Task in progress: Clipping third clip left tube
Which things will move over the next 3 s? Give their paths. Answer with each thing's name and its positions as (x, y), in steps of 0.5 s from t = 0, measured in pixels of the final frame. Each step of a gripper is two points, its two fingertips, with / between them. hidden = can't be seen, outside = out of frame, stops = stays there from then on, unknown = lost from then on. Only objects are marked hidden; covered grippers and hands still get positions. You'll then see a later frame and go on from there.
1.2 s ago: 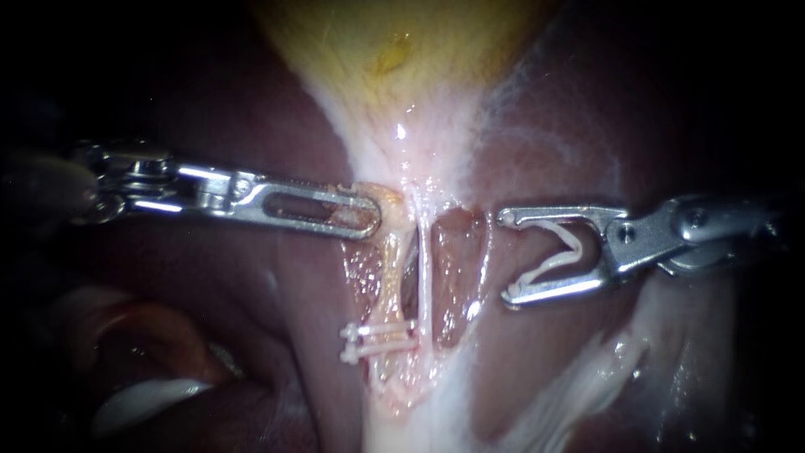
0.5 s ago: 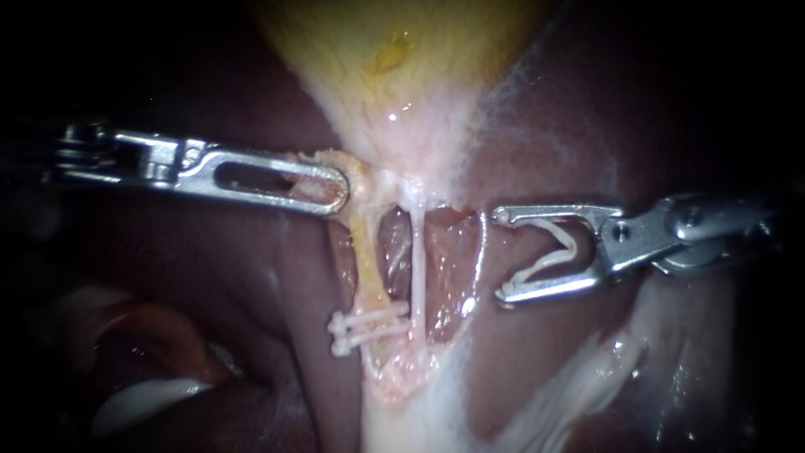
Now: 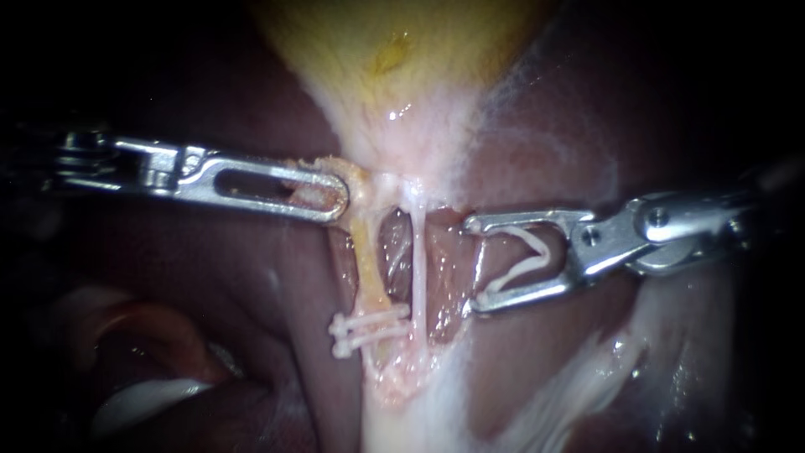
white surgical clip: (509, 263) (458, 277) (406, 291) (385, 279) (364, 267) stops
right gripper: (465, 223)/(468, 307) (421, 241)/(417, 318) (377, 259)/(366, 330) (352, 252)/(346, 313) (327, 244)/(326, 297) (324, 235)/(324, 287) (324, 257)/(323, 269)

